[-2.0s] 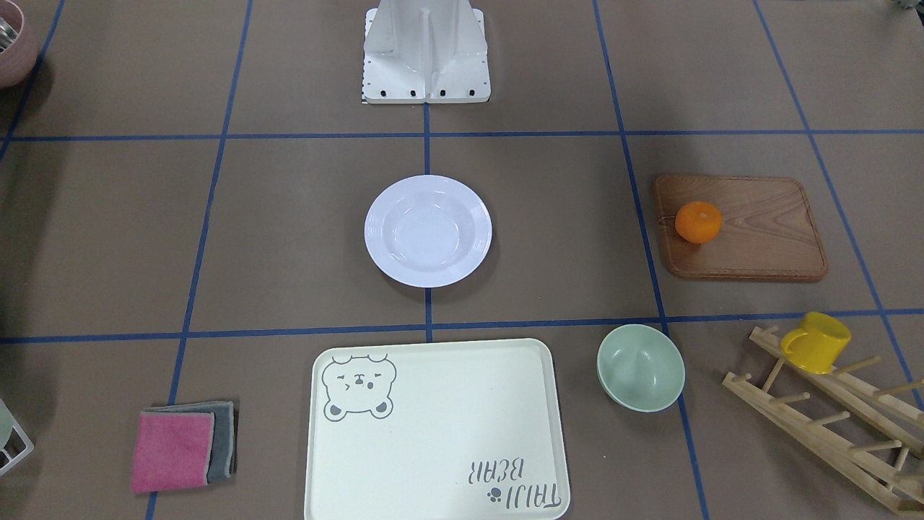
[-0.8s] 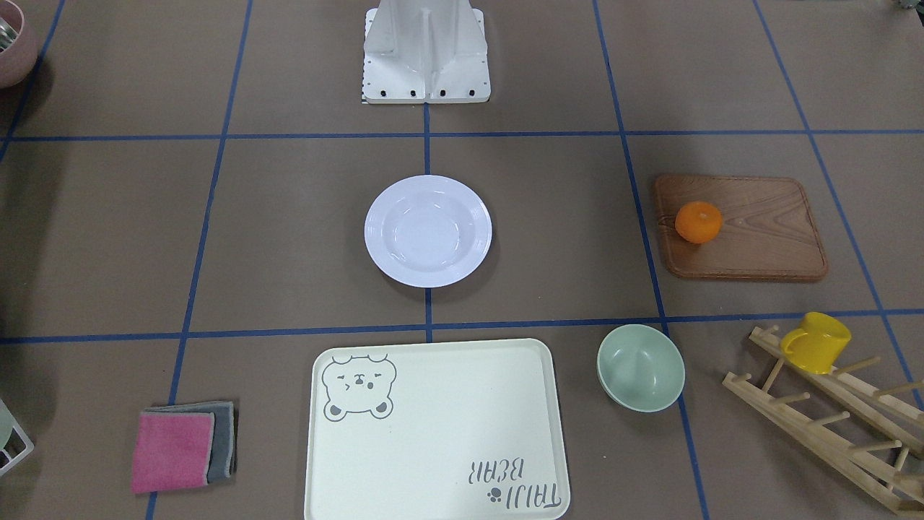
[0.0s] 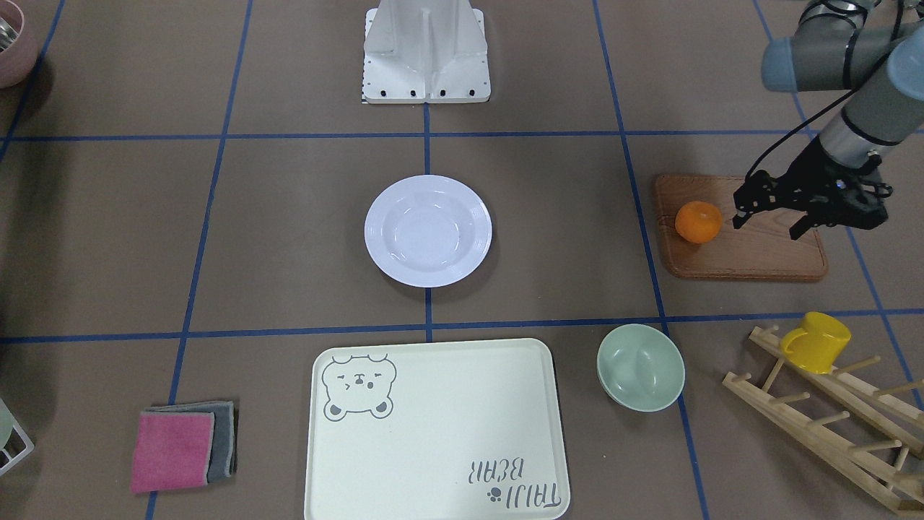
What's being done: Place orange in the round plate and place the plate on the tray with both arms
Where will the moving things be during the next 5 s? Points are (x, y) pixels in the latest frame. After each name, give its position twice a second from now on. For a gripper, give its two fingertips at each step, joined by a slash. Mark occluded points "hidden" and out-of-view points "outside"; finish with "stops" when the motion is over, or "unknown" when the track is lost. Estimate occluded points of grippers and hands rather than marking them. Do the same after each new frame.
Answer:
orange: (699, 222) (698, 222) (696, 222) (691, 219) (680, 212) (597, 211) (528, 223) (461, 235) (437, 240) stops
robot's left gripper: (790, 237)/(737, 226) (735, 233)/(685, 223) (718, 228)/(669, 219) (718, 227)/(671, 219) (700, 217)/(660, 209) (623, 211)/(579, 204) (503, 232)/(461, 230) (456, 244)/(416, 242) (495, 237)/(444, 231) (725, 279)/(663, 263) outside/(904, 246)
robot's right gripper: outside outside outside outside outside outside outside outside (41, 240)/outside (149, 227)/(112, 224) (245, 203)/(220, 202)

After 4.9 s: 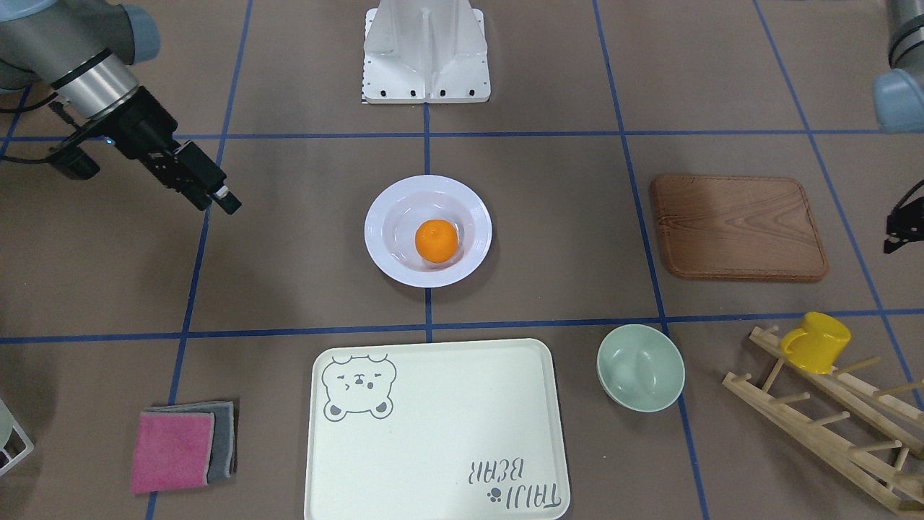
orange: (437, 240) (437, 240) (437, 240) (437, 240) (442, 250) (447, 262) (441, 320) (434, 384) (427, 445) (429, 445) (434, 437)
white round plate: (427, 231) (427, 231) (427, 231) (427, 231) (434, 236) (441, 242) (437, 298) (431, 360) (425, 418) (422, 424) (419, 424)
robot's left gripper: outside/(888, 250) outside outside outside outside outside outside outside outside outside outside
robot's right gripper: (235, 208)/(209, 206) (324, 171)/(307, 172) (379, 176)/(363, 176) (388, 194)/(371, 192) (398, 213)/(384, 211) (395, 220)/(392, 219) (383, 230)/(383, 230) (363, 298)/(363, 298) (377, 378)/(377, 378) (372, 388)/(362, 379) (267, 393)/(234, 374)

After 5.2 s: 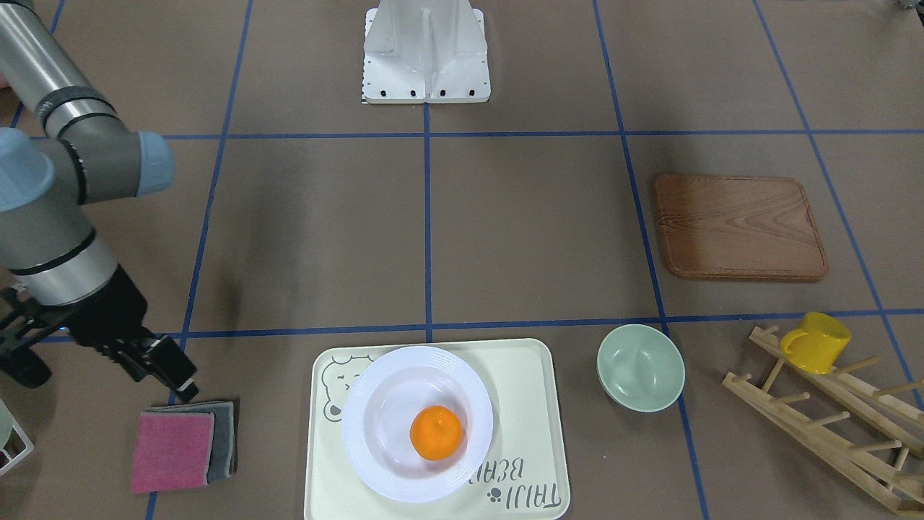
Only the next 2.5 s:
robot's right gripper: (191, 395)/(148, 376) outside outside outside stops

